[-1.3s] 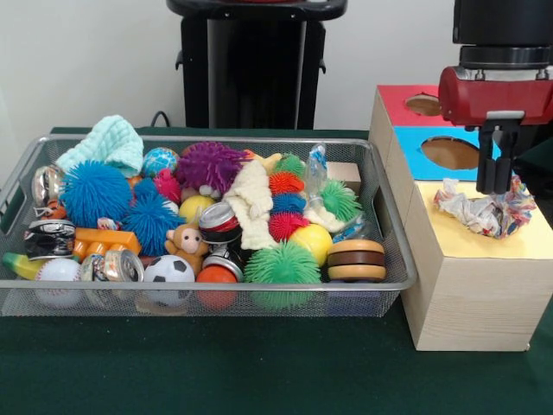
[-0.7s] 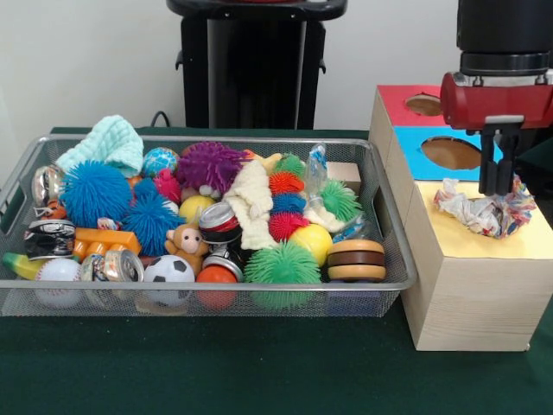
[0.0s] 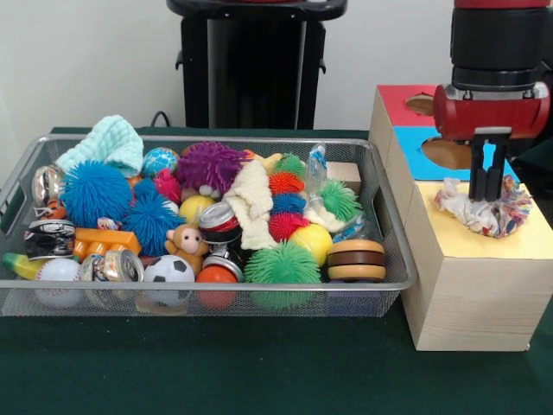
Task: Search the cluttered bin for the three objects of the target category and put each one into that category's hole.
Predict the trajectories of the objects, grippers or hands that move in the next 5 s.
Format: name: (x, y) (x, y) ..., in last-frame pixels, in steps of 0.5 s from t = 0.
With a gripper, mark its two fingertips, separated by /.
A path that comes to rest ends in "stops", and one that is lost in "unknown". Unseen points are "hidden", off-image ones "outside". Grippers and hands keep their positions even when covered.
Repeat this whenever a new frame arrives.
crumpled colorful paper: (486, 209) (484, 208) (484, 208) (486, 211) (489, 216) (486, 221) stops
gripper: (479, 198)/(479, 198) (476, 200)/(476, 200) (483, 198)/(483, 198) (485, 201)/(485, 201) (489, 217)/(489, 217) (481, 230)/(481, 230) (482, 233)/(482, 233) stops

